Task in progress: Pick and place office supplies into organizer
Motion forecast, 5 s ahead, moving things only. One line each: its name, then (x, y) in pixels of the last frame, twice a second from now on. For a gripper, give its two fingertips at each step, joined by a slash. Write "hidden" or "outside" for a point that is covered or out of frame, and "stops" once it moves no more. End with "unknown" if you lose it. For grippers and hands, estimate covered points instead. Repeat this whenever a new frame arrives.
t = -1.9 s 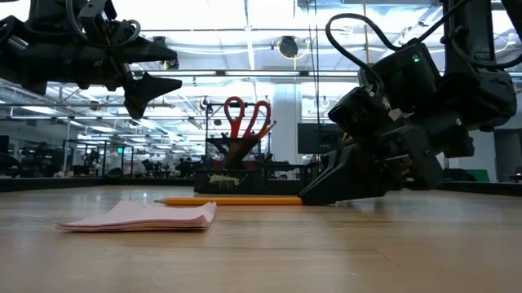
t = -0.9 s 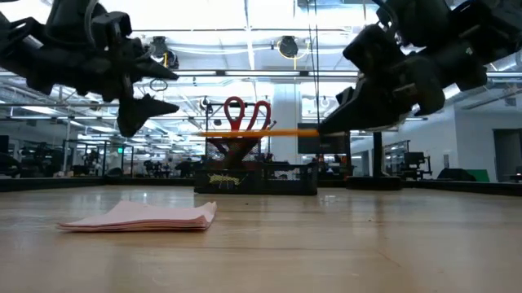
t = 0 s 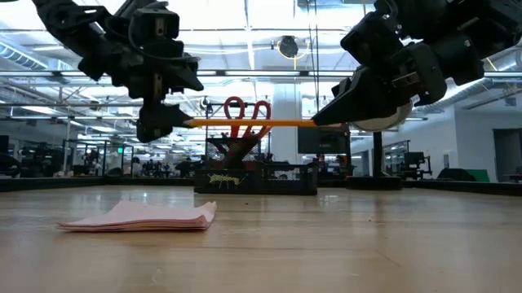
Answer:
yellow pencil: (263, 123) (263, 119) (263, 116) (261, 111) (261, 111) (261, 115) (267, 103) (280, 64) (288, 39) stops
robot's left gripper: (196, 125)/(200, 90) (212, 136)/(216, 99) (212, 141)/(215, 102) (211, 137)/(213, 105) (214, 119)/(214, 115) (216, 121)/(216, 119) (224, 119)/(224, 117) (255, 56)/(255, 53) (260, 51)/(259, 48) (260, 50)/(259, 48) (262, 42)/(262, 41)
robot's right gripper: (309, 123)/(308, 123) (310, 121)/(309, 121) (308, 117)/(307, 117) (306, 112)/(305, 113) (307, 111)/(306, 112) (308, 112)/(305, 115) (318, 29)/(312, 46) (374, 33)/(364, 50) (345, 8)/(336, 30) outside/(329, 11) (332, 3)/(331, 5)

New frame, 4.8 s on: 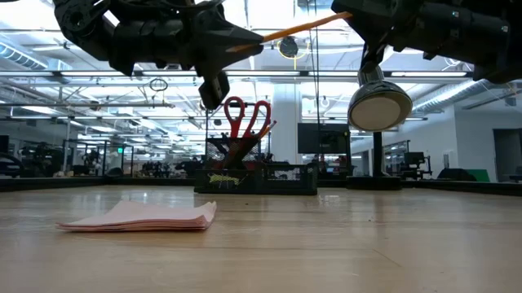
yellow pencil: (285, 33) (287, 43) (288, 53) (288, 61) (278, 55) (271, 74) (263, 93) (256, 112) (252, 123) (247, 134) (256, 136)
robot's left gripper: (261, 47)/(260, 42) (265, 59)/(264, 46) (249, 86)/(248, 56) (193, 52)/(188, 27) (174, 60)/(167, 36) (174, 64)/(167, 40) (174, 64)/(167, 40) (174, 64)/(167, 40) (174, 64)/(167, 40) (174, 64)/(167, 40) (174, 68)/(167, 44)
robot's right gripper: (332, 4)/(331, 6) (331, 6)/(330, 8) (325, 29)/(325, 30) (316, 28)/(316, 29) (294, 16)/(295, 17) (281, 25)/(281, 26) (260, 65)/(260, 66) (259, 77)/(259, 78) (249, 110)/(249, 110) (244, 106)/(245, 108) (249, 87)/(255, 89)

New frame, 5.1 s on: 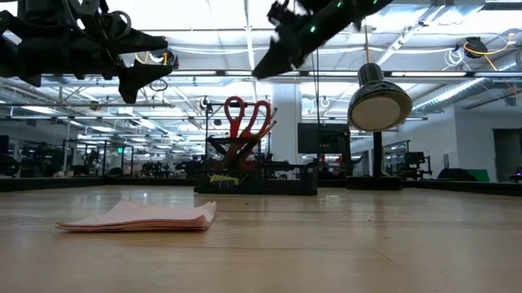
pink sticky note pad: (137, 216) (137, 216) (137, 216) (137, 216) (137, 216) (134, 212) (134, 210) (140, 209) (161, 207) (200, 171) (237, 145)
robot's left gripper: (174, 68)/(168, 44) (174, 68)/(168, 44) (174, 70)/(167, 47) (172, 83)/(167, 60) (172, 83)/(168, 61) (172, 84)/(168, 61) (172, 87)/(168, 65) stops
robot's right gripper: (252, 75)/(257, 78) (242, 38)/(245, 59) (196, 75)/(205, 107) (157, 151)/(181, 160) (142, 168)/(173, 169) (132, 220)/(166, 208) (140, 248)/(170, 225) (146, 250)/(171, 230) (155, 225)/(175, 209) (177, 139)/(193, 138) (224, 129)/(235, 122)

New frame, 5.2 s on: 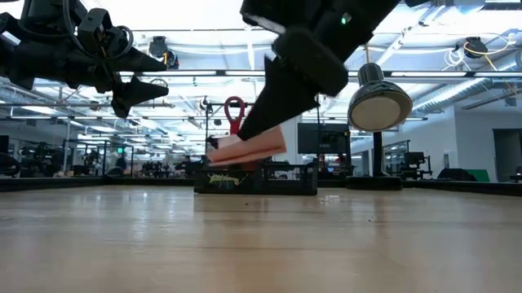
pink sticky note pad: (248, 147) (272, 166) (277, 171) (283, 131) (312, 168) (313, 182) (313, 188) stops
robot's left gripper: (171, 90)/(167, 67) (171, 90)/(167, 67) (170, 93)/(166, 71) (170, 93)/(166, 72) (170, 93)/(166, 71) (170, 96)/(168, 76) (170, 97)/(167, 77) (172, 86)/(170, 65) (172, 87)/(170, 67) (174, 60)/(170, 39) (174, 44)/(171, 24)
robot's right gripper: (233, 133)/(242, 125) (259, 154)/(263, 141) (267, 163)/(270, 148) (279, 126)/(281, 114) (286, 142)/(289, 132) (288, 117)/(294, 112) (322, 148)/(333, 148) (314, 156)/(327, 157) (300, 132)/(309, 140) (284, 82)/(294, 99) (304, 56)/(308, 68)

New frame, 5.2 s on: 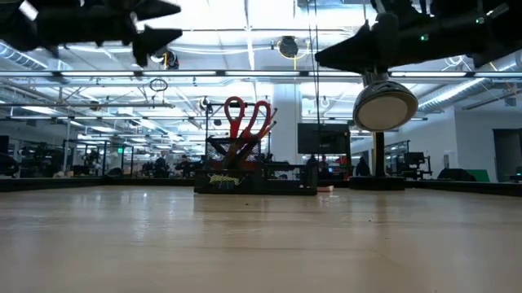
robot's left gripper: (182, 33)/(178, 11) (188, 19)/outside (181, 24)/(185, 1) (145, 8)/outside (132, 35)/(128, 10) (133, 53)/(132, 31) stops
robot's right gripper: (312, 58)/(318, 64) (324, 43)/(336, 63) (310, 7)/(320, 35) outside/(314, 18) (294, 3)/(310, 29) (278, 32)/(295, 56) (278, 58)/(297, 68) (265, 80)/(291, 95) (266, 92)/(295, 107) (271, 108)/(297, 119) (275, 117)/(297, 128)

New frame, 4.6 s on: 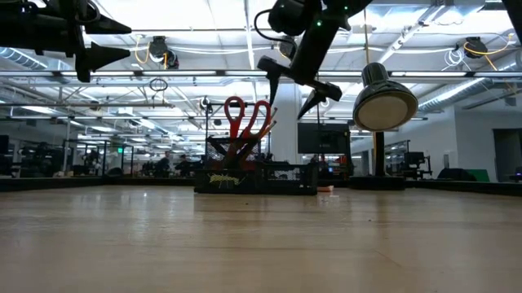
robot's right gripper: (271, 107)/(296, 118) (275, 120)/(297, 131) (278, 128)/(294, 140) (289, 135)/(303, 148) (295, 141)/(309, 154) (295, 150)/(310, 163) (296, 157)/(309, 169) (305, 160)/(310, 165) (310, 164)/(310, 165) (312, 171)/(312, 172) (311, 179)/(311, 179)

